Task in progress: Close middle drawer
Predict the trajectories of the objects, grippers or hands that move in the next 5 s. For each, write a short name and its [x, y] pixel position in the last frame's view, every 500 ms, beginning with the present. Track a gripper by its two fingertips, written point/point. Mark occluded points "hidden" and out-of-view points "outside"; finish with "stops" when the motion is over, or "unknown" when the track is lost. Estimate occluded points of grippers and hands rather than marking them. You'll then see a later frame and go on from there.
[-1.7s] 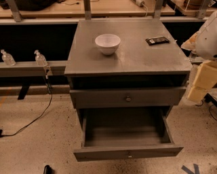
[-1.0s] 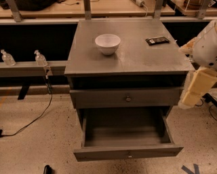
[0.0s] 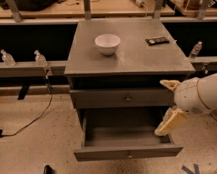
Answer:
robot gripper: [160, 82]/[157, 133] [153, 89]/[149, 136] [146, 97]/[141, 140] [139, 107]/[136, 146] [137, 110]/[135, 148] [137, 113]/[137, 152] [137, 115]/[138, 154] [136, 119]/[138, 157] [134, 123]/[139, 161] [134, 126]/[140, 161] [137, 126]/[140, 155]

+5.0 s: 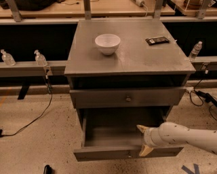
gray wooden drawer with round knob: [127, 134] [127, 133] [127, 132] [127, 132] [127, 132] [127, 132] [127, 132] [127, 132] [126, 130] [126, 128] [125, 126]
robot gripper: [137, 126]/[140, 155] [137, 127]/[140, 153] [138, 126]/[140, 151] [138, 126]/[140, 151] [138, 125]/[140, 151] [139, 123]/[140, 151] [139, 123]/[140, 154] [137, 124]/[140, 154] [137, 129]/[138, 148] [138, 132]/[138, 142] [139, 129]/[139, 137]

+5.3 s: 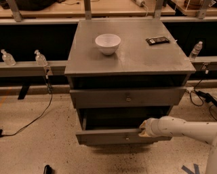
gray wooden drawer with round knob: [125, 125] [125, 125] [125, 125] [125, 125] [125, 125] [125, 125] [125, 125] [125, 124] [125, 123] [124, 121] [124, 119]
robot gripper: [139, 127]/[139, 135] [144, 117]/[143, 134] [149, 107]/[147, 133] [144, 121]/[142, 134] [139, 137]/[138, 142] [137, 145]/[136, 147] [138, 146]/[138, 148] [136, 142]/[136, 144] [133, 137]/[133, 140] [132, 135]/[131, 137] [131, 132]/[130, 134]

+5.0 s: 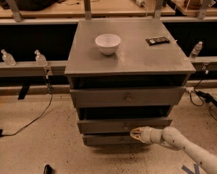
robot gripper: [131, 132]/[130, 134] [128, 127]/[128, 129] [127, 123]/[127, 125] [127, 123]/[127, 125] [127, 123]/[127, 125] [127, 123]/[127, 125] [127, 123]/[127, 125] [126, 122]/[126, 129] [127, 121]/[126, 133] [127, 121]/[127, 133] [127, 121]/[126, 128]

